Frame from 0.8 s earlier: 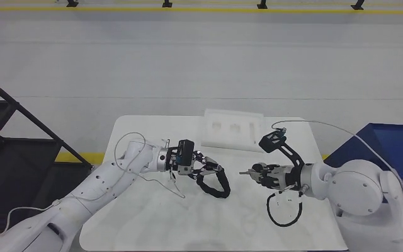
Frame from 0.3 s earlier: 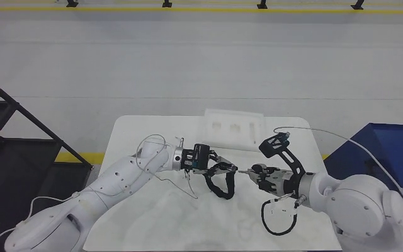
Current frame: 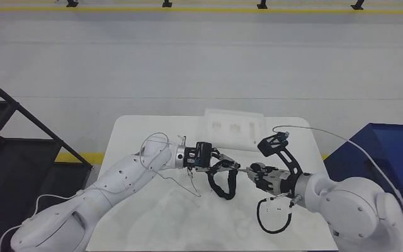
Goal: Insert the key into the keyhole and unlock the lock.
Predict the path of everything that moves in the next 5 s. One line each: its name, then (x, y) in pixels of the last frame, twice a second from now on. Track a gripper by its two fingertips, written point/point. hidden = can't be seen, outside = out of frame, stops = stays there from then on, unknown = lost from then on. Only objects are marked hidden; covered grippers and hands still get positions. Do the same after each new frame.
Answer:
robot's right gripper: (247, 173)/(247, 173) (246, 169)/(247, 169) (247, 168)/(248, 168) (247, 169)/(247, 169) (245, 168)/(246, 168) (234, 170)/(260, 158) (241, 190)/(265, 153) (248, 195)/(265, 155) (246, 192)/(258, 147) (249, 186)/(252, 150) (246, 175)/(246, 161)

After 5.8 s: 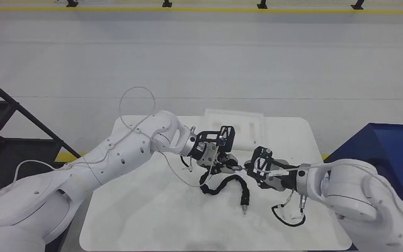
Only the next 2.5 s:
small silver key: (247, 168) (240, 171) (234, 174) (232, 172) stops
robot's left gripper: (236, 169)/(236, 170) (228, 164)/(228, 166) (223, 152)/(223, 173) (220, 120)/(219, 157) (203, 95)/(206, 131) (201, 97)/(205, 131)
robot's right gripper: (244, 170)/(244, 170) (244, 196)/(254, 155) (243, 191)/(254, 150) (245, 165)/(254, 127) (251, 142)/(260, 102) (252, 136)/(262, 96)

